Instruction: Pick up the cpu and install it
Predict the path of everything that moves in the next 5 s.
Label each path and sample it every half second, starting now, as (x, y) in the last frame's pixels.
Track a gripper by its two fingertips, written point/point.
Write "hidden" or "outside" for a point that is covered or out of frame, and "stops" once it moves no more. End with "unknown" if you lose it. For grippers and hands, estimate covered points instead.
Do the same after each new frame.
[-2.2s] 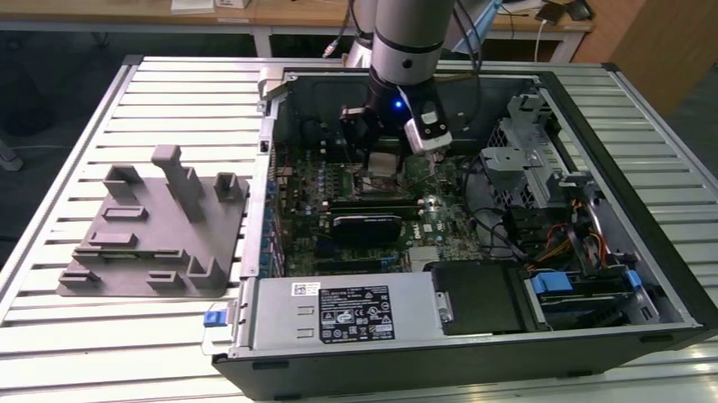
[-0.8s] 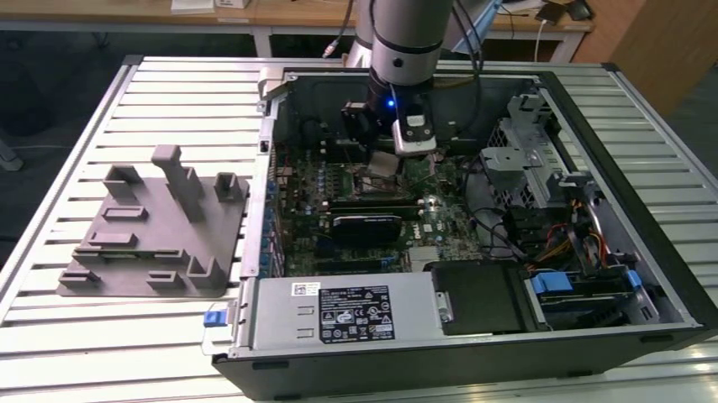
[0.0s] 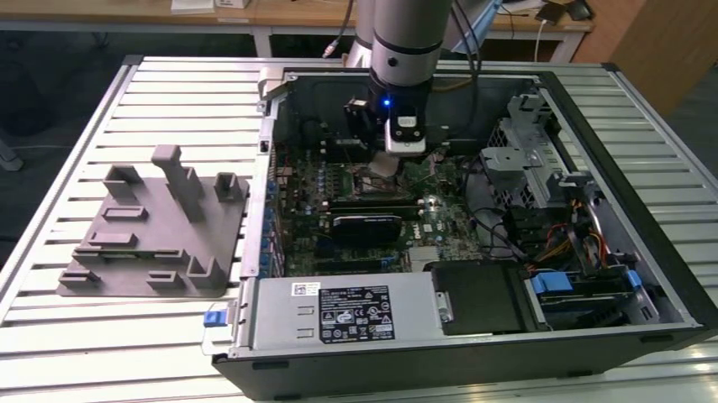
gripper: (398, 175)/(373, 164) (398, 177)/(374, 164) (398, 178)/(375, 164) (398, 179)/(377, 164) (398, 180)/(378, 164) (397, 182)/(380, 164) (397, 183)/(381, 164) (397, 184)/(383, 164) stops

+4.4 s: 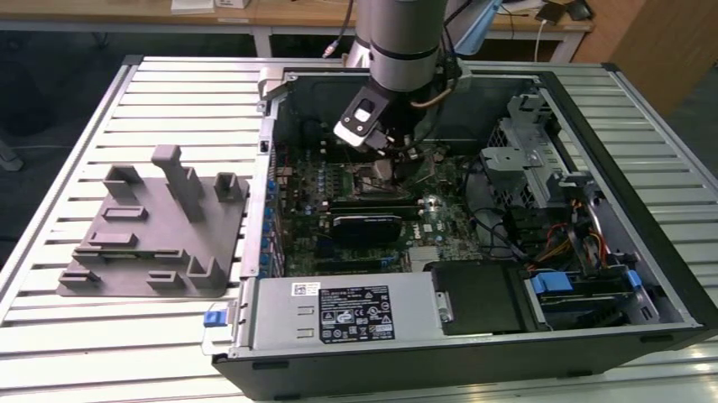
gripper: (395, 186)/(386, 165) (394, 188)/(387, 166) (392, 188)/(386, 167) (391, 189)/(386, 167) (390, 190)/(387, 168) (388, 190)/(385, 168) (387, 190)/(383, 169) (384, 190)/(381, 169) (383, 192)/(380, 171) stops

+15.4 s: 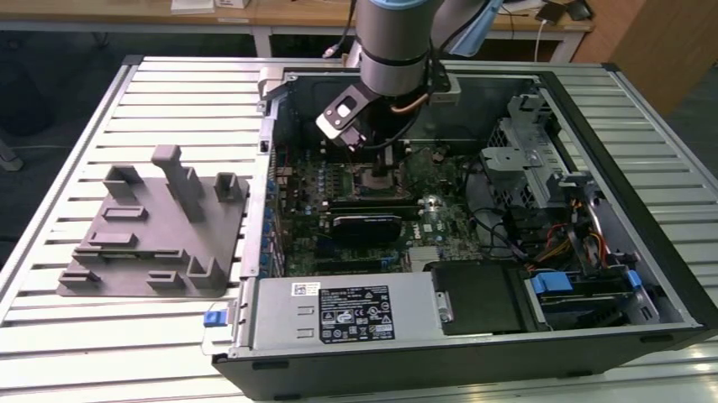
gripper: (379, 179)/(379, 179) (380, 173)/(380, 173) (381, 166)/(381, 166) (382, 162)/(382, 162) (382, 162)/(382, 162) (382, 162)/(382, 162) (383, 162)/(383, 162) (389, 162)/(388, 162) (396, 162)/(396, 162) (403, 162)/(403, 161) (413, 162)/(412, 161)

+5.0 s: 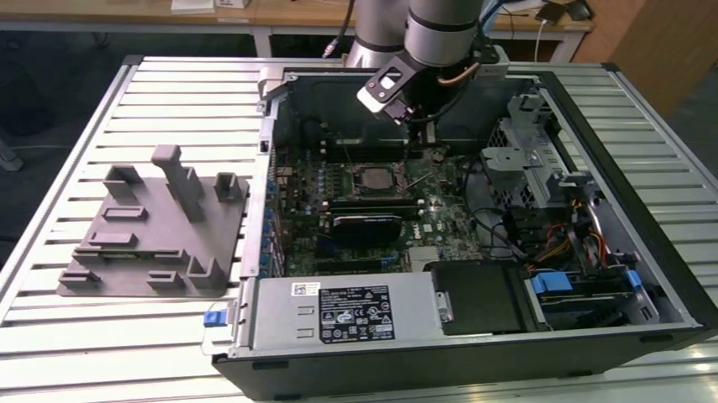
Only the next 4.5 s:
gripper: (413, 162)/(412, 161) (415, 161)/(415, 161) (415, 160)/(415, 159) (416, 160)/(416, 159) (424, 160)/(424, 159) (434, 159)/(434, 159) (442, 159)/(442, 159) (443, 161)/(443, 161) (441, 165)/(441, 165) (440, 167)/(440, 167)

